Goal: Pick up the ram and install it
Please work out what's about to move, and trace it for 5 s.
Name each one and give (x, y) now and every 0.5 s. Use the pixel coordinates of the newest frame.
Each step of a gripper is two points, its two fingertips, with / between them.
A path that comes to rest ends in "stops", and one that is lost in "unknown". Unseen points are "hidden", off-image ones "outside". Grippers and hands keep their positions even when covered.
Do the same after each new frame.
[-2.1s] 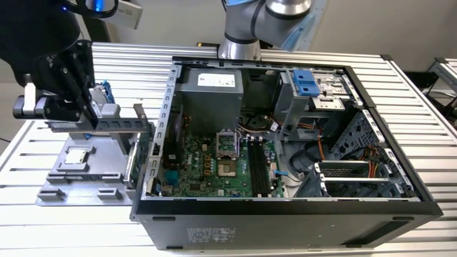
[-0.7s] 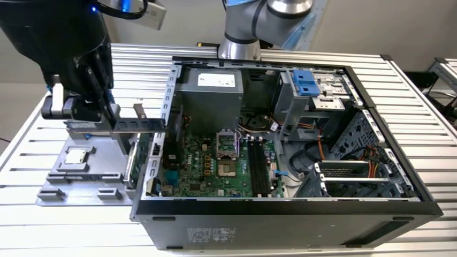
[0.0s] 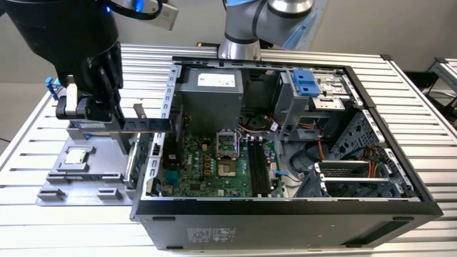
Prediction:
RAM stick: (124, 126) (132, 126) (141, 126) (149, 126) (158, 126) (168, 126) (178, 126) (187, 126) (196, 126) (206, 126) (214, 126)
gripper: (117, 125)/(117, 125) (125, 125)/(125, 125) (134, 126)/(134, 126) (143, 126)/(143, 126) (151, 126)/(151, 126) (160, 126)/(160, 126) (169, 126)/(169, 126) (178, 126)/(178, 126) (188, 126)/(188, 126) (198, 126)/(198, 126) (208, 126)/(208, 126)

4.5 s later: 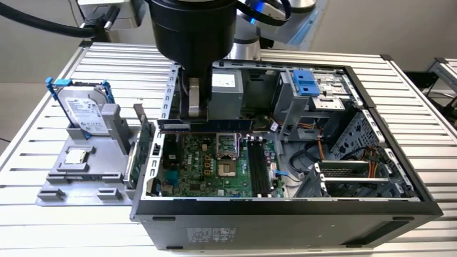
RAM stick: (206, 126) (214, 126) (223, 126) (232, 126) (241, 126) (251, 126) (261, 126) (271, 126) (276, 127) (282, 127) (287, 127)
gripper: (198, 126)/(198, 126) (208, 126)/(208, 126) (217, 126)/(217, 126) (227, 126)/(227, 126) (233, 126)/(233, 126) (241, 127)/(241, 127) (250, 127)/(250, 127) (260, 127)/(260, 127) (270, 127)/(270, 127) (276, 127)/(276, 127) (279, 127)/(279, 127)

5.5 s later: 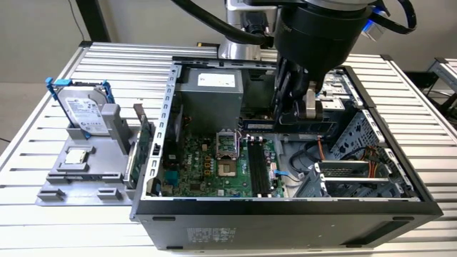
RAM stick: (289, 127) (289, 127) (288, 124) (287, 121) (287, 120) (286, 119) (286, 117) (285, 115) (284, 113) stops
gripper: (279, 127)/(279, 127) (279, 127)/(279, 127) (279, 125)/(279, 125) (278, 122)/(278, 122) (277, 121)/(277, 121) (277, 119)/(277, 119) (277, 117)/(277, 117) (276, 116)/(276, 116) (275, 114)/(275, 114) stops

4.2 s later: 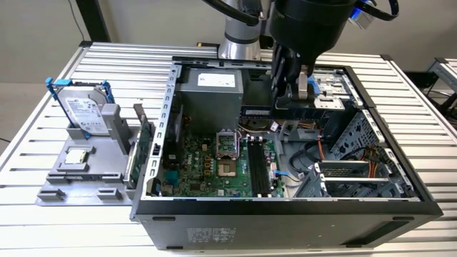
RAM stick: (284, 113) (284, 111) (283, 110) (283, 109) (282, 107) (282, 106) (281, 104) (281, 103) (280, 102) (280, 100) (279, 98)
gripper: (275, 113)/(275, 113) (275, 112)/(275, 112) (274, 110)/(274, 110) (274, 109)/(274, 109) (274, 107)/(274, 107) (273, 106)/(273, 106) (273, 105)/(273, 105) (273, 103)/(273, 103) (272, 102)/(272, 102) stops

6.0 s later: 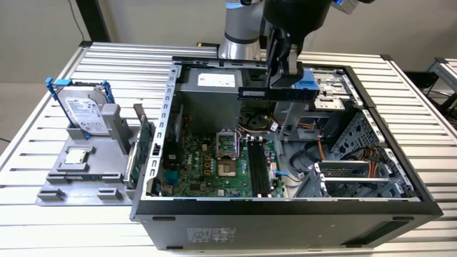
RAM stick: (278, 94) (277, 91) (276, 88) stops
gripper: (270, 95)/(270, 95) (269, 92)/(269, 92) (269, 89)/(269, 89) (268, 86)/(268, 86) stops

